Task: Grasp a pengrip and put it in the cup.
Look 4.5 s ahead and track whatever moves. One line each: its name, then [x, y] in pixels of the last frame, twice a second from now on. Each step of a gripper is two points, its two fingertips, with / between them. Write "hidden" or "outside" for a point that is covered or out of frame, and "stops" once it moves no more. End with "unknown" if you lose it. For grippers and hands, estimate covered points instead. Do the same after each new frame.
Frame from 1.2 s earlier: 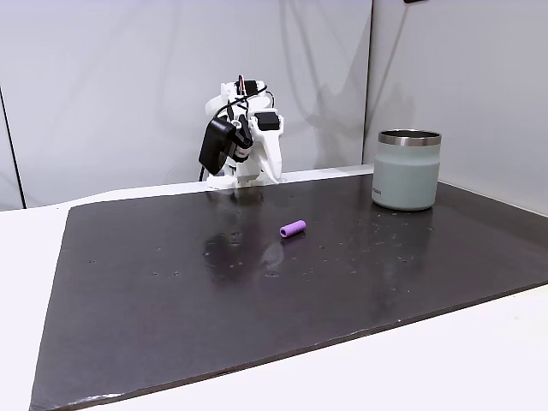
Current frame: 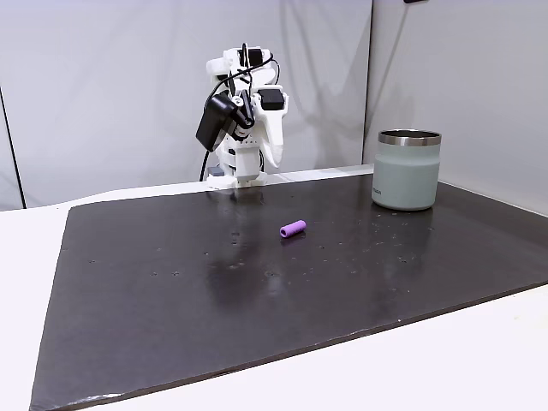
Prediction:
purple pen grip: [293, 229] [293, 229] [293, 229] [293, 227] [292, 224] [291, 220] [310, 189] [360, 116] [395, 115] [408, 115]
white robot gripper: [278, 167]/[276, 167] [283, 190]/[280, 190] [291, 209]/[282, 208] [297, 216]/[281, 215] [296, 218]/[283, 216] [295, 220]/[284, 217] [315, 191]/[305, 188] [366, 116]/[355, 114] [402, 114]/[389, 115] [414, 113]/[402, 115]

